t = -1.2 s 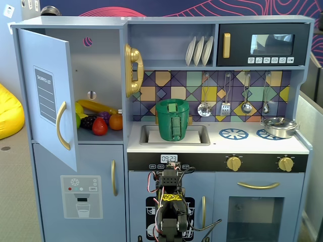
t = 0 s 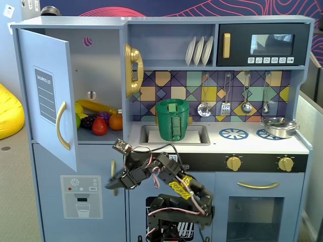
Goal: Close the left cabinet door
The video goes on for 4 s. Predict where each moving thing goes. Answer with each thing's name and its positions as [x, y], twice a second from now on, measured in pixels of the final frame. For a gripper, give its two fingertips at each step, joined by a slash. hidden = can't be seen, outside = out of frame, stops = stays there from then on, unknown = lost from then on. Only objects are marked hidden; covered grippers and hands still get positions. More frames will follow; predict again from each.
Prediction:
blue cabinet door with shopping list: [48, 96] [48, 96] [48, 96] [51, 95] [66, 90] [70, 88] [72, 87] stops
black robot gripper: [108, 180]/[105, 187] [67, 174]/[67, 183] [33, 174]/[33, 183] [38, 167]/[37, 176] [71, 142]/[68, 150] [106, 151]/[104, 159] [141, 170]/[140, 177] [169, 186]/[169, 193] [171, 192]/[170, 198]

